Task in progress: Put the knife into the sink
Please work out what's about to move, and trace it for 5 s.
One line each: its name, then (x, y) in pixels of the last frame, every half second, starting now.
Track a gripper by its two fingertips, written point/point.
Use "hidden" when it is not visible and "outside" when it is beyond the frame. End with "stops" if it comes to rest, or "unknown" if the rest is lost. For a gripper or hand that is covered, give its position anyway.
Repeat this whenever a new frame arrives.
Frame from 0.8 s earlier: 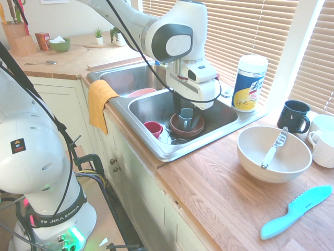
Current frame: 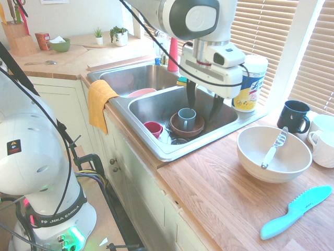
metal knife with white handle: (275, 148) (275, 148) (275, 148) (275, 148) (275, 148) (273, 147) (274, 144) (252, 125) (227, 104) (213, 93) hidden
robot gripper: (192, 108)/(210, 120) (215, 124)/(240, 136) (238, 140)/(270, 152) (249, 150)/(284, 164) (252, 155)/(279, 167) (255, 160)/(268, 166) (262, 157)/(270, 161) (239, 135)/(245, 139) (211, 111)/(216, 114) (192, 106)/(196, 108) (184, 123)/(188, 125)

